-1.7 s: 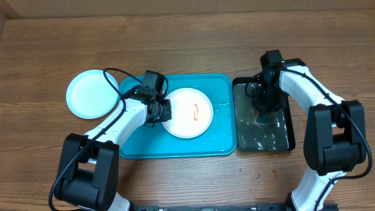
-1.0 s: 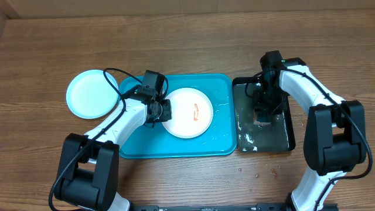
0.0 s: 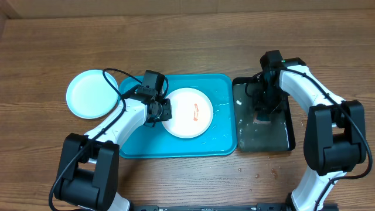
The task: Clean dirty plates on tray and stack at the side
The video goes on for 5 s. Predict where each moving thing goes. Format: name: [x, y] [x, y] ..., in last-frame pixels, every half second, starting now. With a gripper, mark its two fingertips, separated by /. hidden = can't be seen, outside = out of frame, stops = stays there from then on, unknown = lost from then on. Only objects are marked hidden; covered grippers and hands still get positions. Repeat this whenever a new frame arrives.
white plate: [187, 113] [187, 113] [188, 113] [188, 113] [188, 113] [188, 112] [189, 112] [191, 111] [195, 111] [200, 114] [203, 115]
green and pink sponge: [262, 114] [262, 113] [262, 112] [262, 110] [263, 110] [265, 110] [266, 109] [269, 107] [264, 101] [236, 99] [219, 103]
robot's left gripper: [160, 114]/[166, 113] [160, 114]/[166, 113] [160, 113]/[166, 113] [161, 112]/[165, 112] [160, 113]/[164, 113] [162, 116]/[163, 116] [163, 115]/[163, 115] [165, 115]/[165, 115] [169, 114]/[169, 114] [177, 119]/[177, 119] [177, 119]/[177, 119]
robot's right gripper: [258, 112]/[266, 112] [258, 111]/[265, 111] [258, 110]/[263, 110] [261, 107]/[262, 107] [262, 108]/[262, 108] [262, 109]/[263, 109] [264, 106]/[264, 106] [265, 108]/[265, 108] [267, 98]/[267, 98] [229, 94]/[229, 94] [215, 108]/[215, 108]

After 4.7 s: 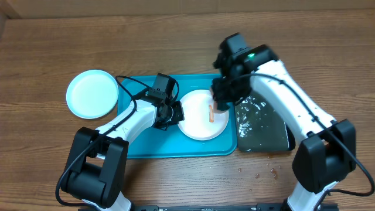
green and pink sponge: [220, 101] [219, 105] [217, 109] [215, 113] [213, 112] [210, 112] [206, 108] [209, 102] [244, 108] [263, 114] [265, 116]
robot's right gripper: [218, 101]/[218, 101] [216, 108]/[217, 108] [218, 113]/[218, 113] [218, 113]/[219, 113] [218, 112]/[218, 112] [215, 113]/[216, 113] [197, 121]/[197, 121] [211, 94]/[211, 94] [262, 100]/[262, 100] [253, 113]/[276, 115] [257, 112]/[272, 114]

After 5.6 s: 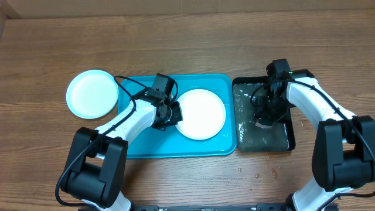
green and pink sponge: [264, 118] [264, 118] [264, 119] [264, 120] [263, 122] [264, 112] [253, 107] [216, 100] [201, 112] [196, 111] [195, 113]
robot's right gripper: [256, 119]/[270, 121] [255, 120]/[272, 123] [258, 117]/[269, 118] [259, 118]/[270, 119] [263, 117]/[265, 117] [266, 105]/[267, 105] [254, 99]/[254, 99] [209, 98]/[209, 98] [199, 110]/[199, 110] [193, 111]/[193, 111] [192, 113]/[192, 113]

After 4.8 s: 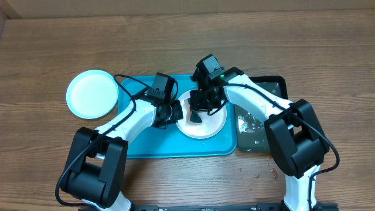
white plate: [202, 113] [202, 113] [202, 113] [202, 113] [202, 113] [202, 113] [202, 113] [201, 113] [202, 95] [220, 79] [242, 84]
green and pink sponge: [195, 111] [196, 115] [205, 111] [246, 107] [264, 113] [263, 116] stops
robot's left gripper: [176, 117]/[176, 117] [176, 117]/[176, 117] [176, 117]/[176, 117] [175, 117]/[176, 117] [175, 117]/[176, 116] [174, 117]/[177, 116] [173, 119]/[178, 118] [175, 118]/[175, 118] [175, 96]/[175, 96] [190, 75]/[190, 75] [215, 80]/[215, 80]
robot's right gripper: [192, 110]/[193, 110] [198, 114]/[198, 114] [203, 110]/[203, 110] [244, 97]/[244, 97] [267, 111]/[267, 111] [259, 111]/[276, 111] [294, 97]/[319, 107] [318, 88]/[343, 103] stops

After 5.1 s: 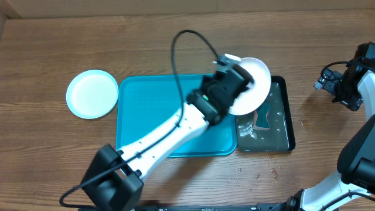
white plate: [247, 86] [264, 78] [272, 73] [270, 71] [263, 77] [213, 80] [115, 70] [107, 79] [98, 88] [92, 94] [91, 94]
robot's left gripper: [220, 79]/[220, 79] [255, 71]/[255, 71] [253, 68]/[253, 68] [251, 66]/[251, 66] [243, 73]/[243, 73] [190, 70]/[190, 70] [93, 89]/[93, 89] [66, 114]/[66, 114] [70, 115]/[79, 102] [97, 101]/[114, 88] [120, 97]/[142, 86]

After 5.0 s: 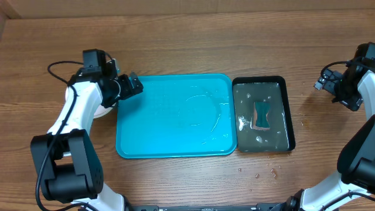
robot's right gripper: [318, 88]/[344, 103] [318, 88]/[344, 103] [318, 86]/[344, 101] [309, 56]/[345, 66] [336, 109]/outside [314, 126]/[364, 115] [280, 117]/[314, 109] [276, 119]/[306, 118] [274, 120]/[306, 117] stops

